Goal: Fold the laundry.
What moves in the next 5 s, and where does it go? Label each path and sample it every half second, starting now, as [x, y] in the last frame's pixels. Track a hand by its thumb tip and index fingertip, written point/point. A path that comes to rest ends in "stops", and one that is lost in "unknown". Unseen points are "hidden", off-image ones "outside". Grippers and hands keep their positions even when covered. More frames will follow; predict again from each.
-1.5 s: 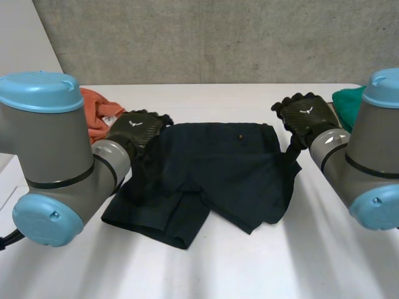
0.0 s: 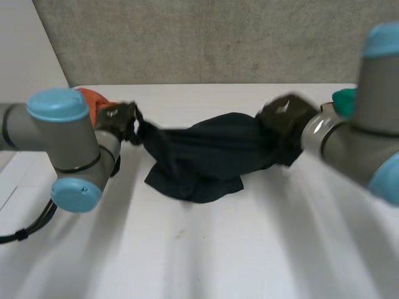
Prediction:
dark navy shorts: [215, 156] [211, 163] [212, 163] [215, 149] [196, 81] [196, 134] [195, 156] [192, 156] [219, 169] [224, 144] [223, 66]
left black-gloved robot hand: [138, 142]/[142, 126] [153, 159]/[153, 123] [178, 199]/[183, 178] [148, 138]/[152, 122] outside [120, 75]/[109, 12] [137, 123]/[132, 76] [165, 202]/[170, 182] [151, 164]/[158, 146] [153, 112]/[159, 97] [136, 64]/[141, 48]
right black-gloved robot hand: [269, 142]/[259, 123] [274, 159]/[264, 140] [279, 151]/[268, 132] [289, 122]/[279, 103] outside [268, 105]/[262, 49] [267, 128]/[259, 86] [265, 166]/[254, 148] [315, 160]/[303, 142] [300, 119]/[290, 105] [294, 53]/[284, 38]

